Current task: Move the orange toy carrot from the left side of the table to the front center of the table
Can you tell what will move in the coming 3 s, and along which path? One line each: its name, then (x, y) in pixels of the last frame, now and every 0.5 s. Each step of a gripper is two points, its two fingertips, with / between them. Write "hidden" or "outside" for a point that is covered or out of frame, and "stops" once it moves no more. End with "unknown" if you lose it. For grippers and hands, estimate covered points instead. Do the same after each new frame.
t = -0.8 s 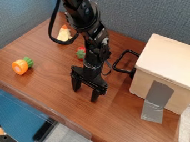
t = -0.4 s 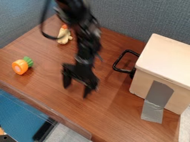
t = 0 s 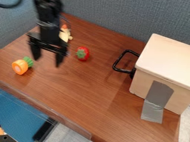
orange toy carrot: (22, 66) (22, 66) (22, 66) (28, 66) (46, 77) (74, 99) (84, 100)
black robot gripper: (37, 60)/(57, 66) (25, 62)/(45, 68) (14, 65)/(33, 71) (17, 67)/(34, 73) (36, 80)/(52, 86) (64, 100)/(80, 110) (74, 102)/(90, 111)

